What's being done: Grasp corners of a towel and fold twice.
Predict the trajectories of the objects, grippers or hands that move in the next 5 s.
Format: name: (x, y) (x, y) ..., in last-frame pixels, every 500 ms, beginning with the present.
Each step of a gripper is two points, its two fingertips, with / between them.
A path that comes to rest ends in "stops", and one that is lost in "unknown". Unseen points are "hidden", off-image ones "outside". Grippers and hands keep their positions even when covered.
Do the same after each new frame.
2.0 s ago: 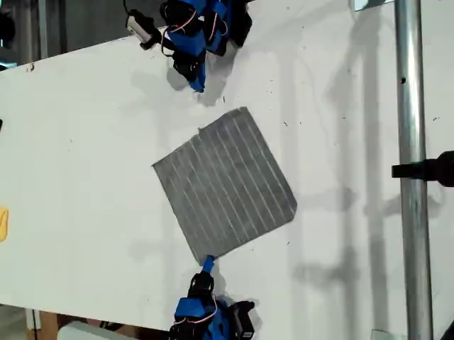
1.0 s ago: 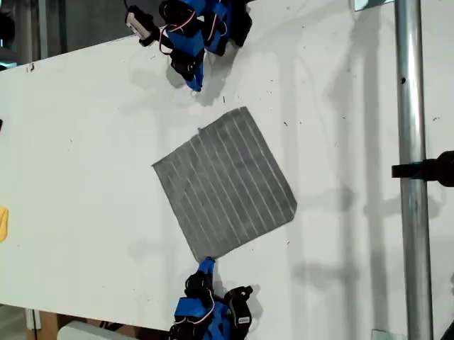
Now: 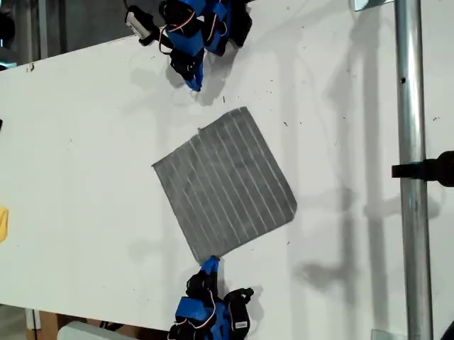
robot's left gripper: (214, 256)/(214, 256) (217, 240)/(217, 240) (237, 217)/(237, 217) (239, 216)/(239, 216) (240, 216)/(240, 216) (243, 217)/(243, 217) (245, 217)/(244, 221) (256, 203)/(252, 216) (281, 216)/(274, 230) (284, 210)/(282, 216) (277, 214)/(277, 214)
robot's right gripper: (199, 83)/(198, 84) (198, 83)/(198, 83) (195, 92)/(195, 92) (217, 87)/(218, 92) (225, 101)/(231, 114) (233, 105)/(240, 118) (233, 112)/(234, 112) (233, 113)/(233, 113) (232, 114)/(232, 114) (231, 115)/(231, 115) (229, 121)/(229, 121)

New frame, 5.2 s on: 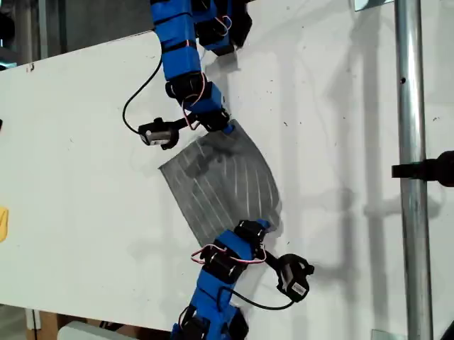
gray striped towel: (222, 191) (202, 201) (188, 208) (186, 210) (187, 209) (188, 208) (190, 208) (194, 186) (201, 144) (208, 151) (209, 154)
robot's left gripper: (266, 219)/(266, 220) (215, 239)/(215, 240) (187, 257)/(187, 257) (205, 251)/(205, 251) (216, 255)/(217, 266) (221, 279)/(223, 286) (232, 277)/(233, 282) (228, 273)/(228, 274) (232, 264)/(232, 264) (236, 260)/(236, 260) (237, 263)/(237, 263)
robot's right gripper: (224, 125)/(224, 126) (177, 153)/(177, 153) (133, 163)/(133, 163) (163, 158)/(163, 158) (171, 152)/(172, 157) (146, 126)/(149, 142) (163, 152)/(169, 169) (176, 161)/(177, 161) (186, 92)/(187, 93) (193, 158)/(193, 166) (176, 122)/(176, 124)

